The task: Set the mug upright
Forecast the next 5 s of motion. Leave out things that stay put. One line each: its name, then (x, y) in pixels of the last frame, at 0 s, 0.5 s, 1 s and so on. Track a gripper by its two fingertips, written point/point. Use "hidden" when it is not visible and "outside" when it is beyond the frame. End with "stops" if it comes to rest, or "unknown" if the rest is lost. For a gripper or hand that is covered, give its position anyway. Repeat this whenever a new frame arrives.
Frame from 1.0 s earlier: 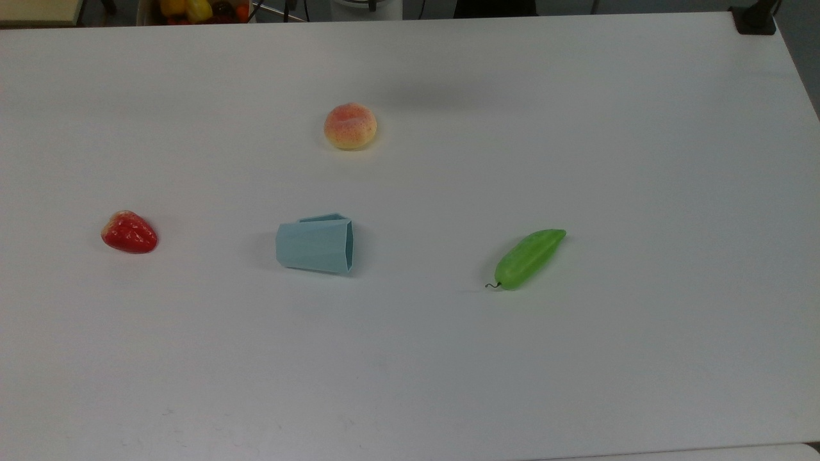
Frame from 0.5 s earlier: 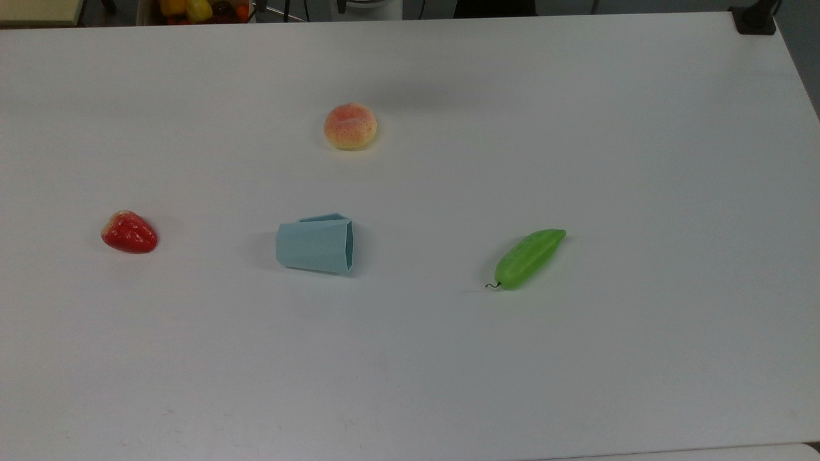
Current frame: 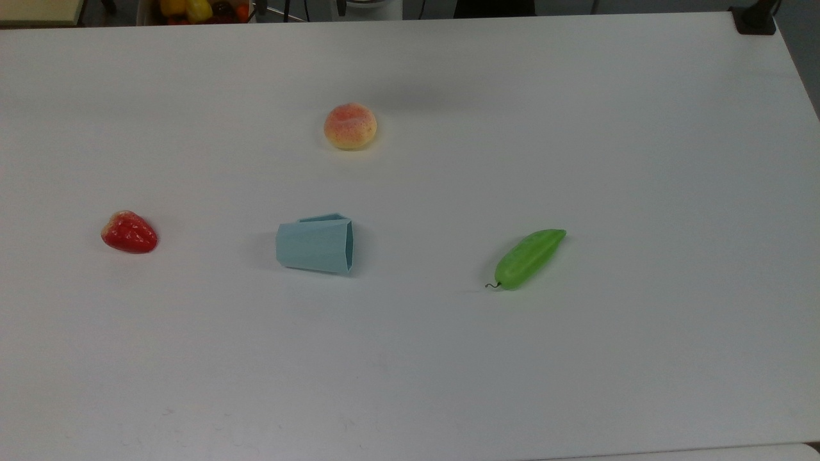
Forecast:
black two-finger gripper: (263, 14)/(342, 15) (264, 15)/(343, 16) (264, 19)/(344, 21) (265, 24)/(344, 25) (257, 62)/(338, 67) (317, 119)/(391, 131) (338, 184)/(404, 202) (326, 218)/(385, 239) (304, 232)/(359, 251) (290, 237)/(341, 248) (295, 239)/(336, 242)

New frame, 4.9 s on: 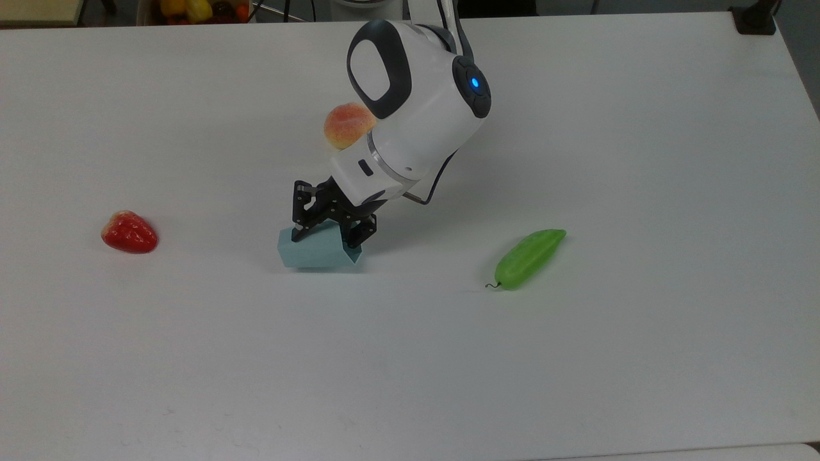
light blue hexagonal mug: (319, 243) (327, 233) (321, 194) (314, 171) (313, 162) (311, 175) (300, 202) (301, 219) stops
black two-finger gripper: (295, 241)/(340, 245) (295, 233)/(326, 236) (285, 204)/(308, 198) (284, 192)/(305, 179) (284, 185)/(305, 171) (284, 199)/(304, 184) (276, 226)/(295, 211) (279, 244)/(297, 227) (249, 248)/(304, 220) (216, 150)/(290, 142) outside

